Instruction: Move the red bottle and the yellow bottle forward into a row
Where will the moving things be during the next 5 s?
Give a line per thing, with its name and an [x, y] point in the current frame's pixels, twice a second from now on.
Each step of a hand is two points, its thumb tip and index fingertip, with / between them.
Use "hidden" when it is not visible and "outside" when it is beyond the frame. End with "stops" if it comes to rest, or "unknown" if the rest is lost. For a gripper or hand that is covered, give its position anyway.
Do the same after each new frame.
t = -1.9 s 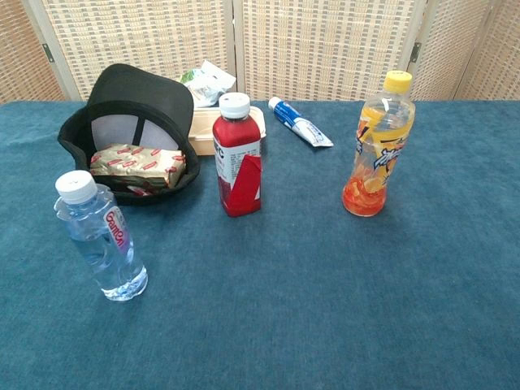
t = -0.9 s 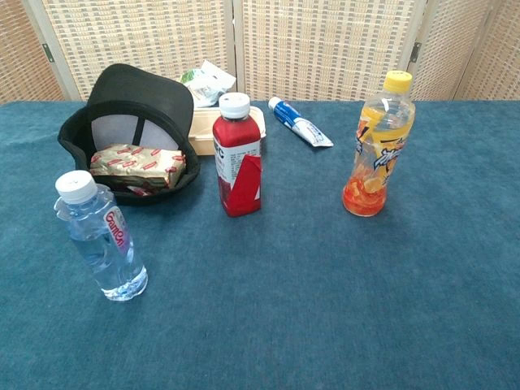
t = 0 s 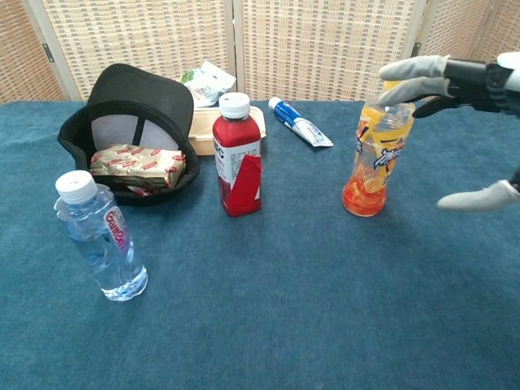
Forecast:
red juice bottle with white cap: [238, 156] [238, 156] [238, 156] [238, 156] [238, 156] [233, 158] [234, 184] [233, 216] [224, 227] [216, 227] [218, 229]
five-fingered robot hand: [438, 204]/[379, 73] [342, 167]/[311, 63] [266, 147]/[258, 64] [242, 163]/[240, 90] [228, 175]/[228, 110] [215, 168]/[216, 122] [217, 196]/[214, 148] [219, 233]/[213, 178] [212, 249]/[205, 190] [204, 250]/[196, 186] [208, 250]/[183, 156]

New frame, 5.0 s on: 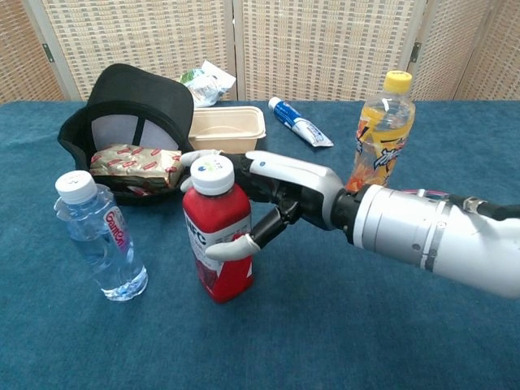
yellow iced tea bottle with yellow cap: [379, 146] [379, 146] [379, 146] [379, 146] [379, 146] [379, 146] [379, 148] [376, 176] [365, 197] [350, 206] [336, 212]
five-fingered robot hand: [206, 253]/[180, 160] [246, 205]/[216, 105] [334, 146]/[301, 51] [393, 115]/[373, 20] [408, 126]/[401, 47] [379, 150]/[372, 82] [363, 142]/[355, 114] [364, 166]/[347, 139] [353, 191]/[331, 160] [343, 207]/[314, 163] [345, 215]/[292, 129]

